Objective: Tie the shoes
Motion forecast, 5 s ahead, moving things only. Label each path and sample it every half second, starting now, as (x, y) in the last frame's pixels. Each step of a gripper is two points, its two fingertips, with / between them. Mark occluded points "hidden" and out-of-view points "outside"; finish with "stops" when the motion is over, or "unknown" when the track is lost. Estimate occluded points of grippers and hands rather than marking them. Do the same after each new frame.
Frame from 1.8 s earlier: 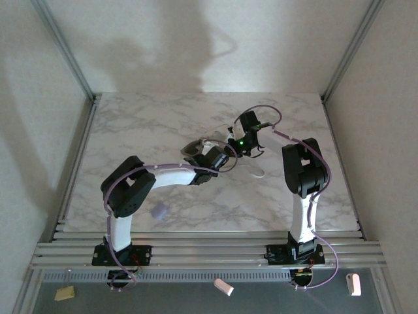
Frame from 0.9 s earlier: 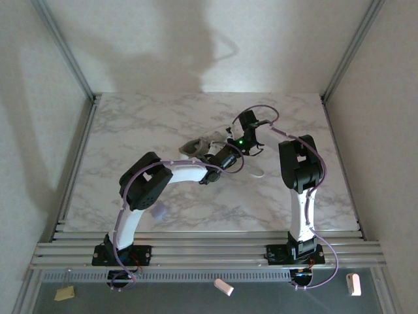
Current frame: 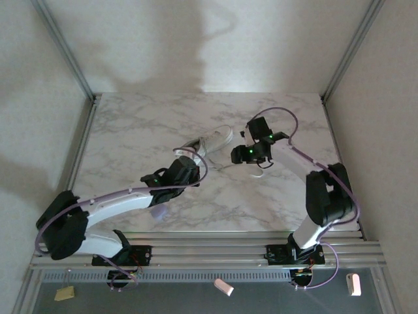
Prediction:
white shoelace: (223, 161) (221, 161) (221, 161) (219, 150) (217, 139) (209, 138) (213, 141) (219, 148) (223, 152) stops
robot's left gripper: (195, 168)/(195, 168) (192, 170)/(192, 170) (193, 170)/(193, 170) (166, 139)/(166, 139) (135, 95)/(135, 95) (115, 100)/(115, 100) (113, 110)/(113, 110) (108, 117)/(112, 115) (168, 145)/(172, 144) (194, 153)/(199, 153) (184, 157)/(189, 157)
robot's right gripper: (235, 159)/(247, 159) (249, 171)/(262, 172) (256, 172)/(261, 173) (275, 158)/(275, 158) (289, 165)/(289, 165) (294, 168)/(294, 169) (306, 171)/(306, 171) (302, 167)/(303, 167) (287, 163)/(287, 163) (286, 162)/(286, 162) (283, 162)/(284, 162)

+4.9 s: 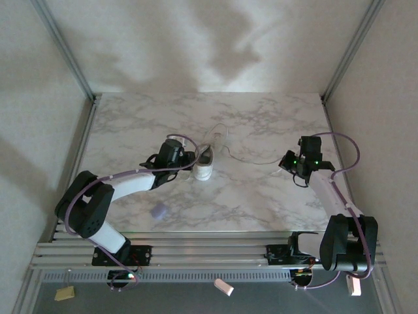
beige canvas sneaker: (211, 152) (211, 152) (211, 152) (211, 152) (211, 152) (211, 152) (210, 152) (212, 155) (214, 155) (216, 154) (221, 155)
white shoelace: (225, 153) (225, 153) (225, 153) (225, 152) (222, 148) (219, 146) (219, 147) (218, 150) (224, 153) (231, 156) (235, 157)
robot's left gripper: (187, 155)/(193, 155) (175, 168)/(184, 168) (177, 171)/(186, 172) (184, 171)/(184, 171) (142, 139)/(142, 139) (107, 141)/(107, 141) (105, 155)/(105, 155) (114, 158)/(114, 158) (118, 153)/(135, 145) (176, 166)/(188, 166) (195, 170)/(206, 172)
robot's right gripper: (285, 162)/(285, 162) (282, 162)/(282, 162) (282, 162)/(282, 162) (283, 163)/(284, 163) (297, 157)/(297, 158) (309, 155)/(309, 156) (311, 159)/(311, 159) (308, 160)/(309, 160) (291, 164)/(296, 167) (286, 162)/(295, 166) (287, 162)/(294, 165)

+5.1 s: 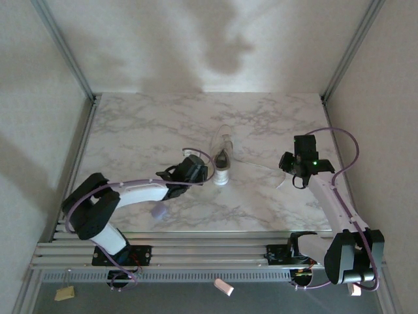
white shoelace: (236, 157) (236, 156) (237, 156) (237, 157) (236, 155) (235, 154) (235, 151) (236, 145) (236, 141) (232, 144) (227, 144)
robot's left gripper: (191, 167)/(203, 168) (192, 153)/(203, 160) (191, 154)/(201, 164) (200, 162)/(201, 162) (201, 140)/(201, 140) (204, 145)/(204, 145) (201, 144)/(201, 144) (202, 141)/(202, 141) (200, 135)/(200, 135) (203, 131)/(203, 131) (207, 131)/(207, 131)
robot's right gripper: (285, 162)/(293, 165) (274, 160)/(282, 162) (274, 161)/(282, 163) (277, 166)/(284, 169) (280, 176)/(289, 179) (282, 180)/(290, 184) (287, 176)/(288, 177) (297, 137)/(297, 137) (289, 138)/(289, 138) (278, 130)/(278, 130) (252, 136)/(252, 136)

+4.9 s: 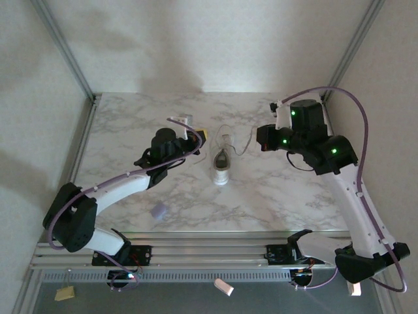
white shoelace: (228, 144) (221, 143) (216, 148) (212, 157) (211, 160) (211, 160) (212, 160) (211, 159) (209, 156) stops
robot's left gripper: (205, 131)/(205, 131) (213, 125)/(213, 125) (214, 122)/(214, 122) (212, 126)/(212, 126) (217, 130)/(217, 130) (209, 127)/(209, 127) (210, 126)/(210, 126) (211, 126)/(211, 126) (213, 120)/(213, 120) stops
robot's right gripper: (257, 133)/(258, 133) (229, 148)/(230, 147) (199, 166)/(200, 166) (191, 185)/(201, 174) (229, 154)/(240, 149) (195, 209)/(201, 200) (187, 209)/(194, 198) (192, 199)/(192, 199) (165, 190)/(166, 190) (159, 166)/(159, 166) (161, 164)/(166, 156)

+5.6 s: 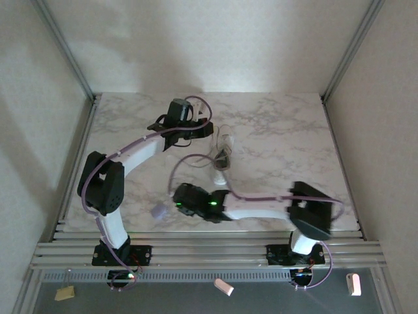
robot's left gripper: (214, 129)/(214, 129) (214, 140)/(214, 140) (220, 151)/(220, 151) (224, 158)/(224, 158) (224, 166)/(224, 166) stops
robot's right gripper: (181, 200)/(187, 191) (234, 153)/(259, 149) (216, 118)/(234, 116) (177, 139)/(189, 133) (169, 160)/(179, 151) (175, 160)/(184, 151) (171, 166)/(180, 157) (174, 163)/(184, 156) (175, 166)/(185, 158) (179, 166)/(186, 159) (183, 161)/(184, 160)

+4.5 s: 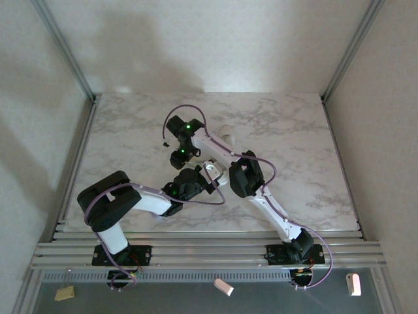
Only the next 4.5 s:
white shoelace: (210, 158) (209, 157) (209, 156) (212, 152) (218, 146) (222, 145) (223, 143) (223, 141) (224, 143) (229, 147)
robot's left gripper: (223, 168)/(223, 168) (223, 168)/(223, 168) (224, 168)/(224, 168) (220, 160)/(220, 160) (212, 150)/(212, 150) (212, 149)/(212, 149) (213, 149)/(213, 149) (215, 148)/(215, 148) (214, 149)/(214, 149) (212, 146)/(212, 146)
robot's right gripper: (178, 166)/(186, 159) (183, 161)/(184, 159) (177, 140)/(178, 139) (197, 128)/(197, 128) (220, 118)/(220, 118) (235, 122)/(235, 122) (245, 129)/(245, 129) (236, 101)/(236, 101) (242, 118)/(243, 118) (245, 135)/(256, 135)

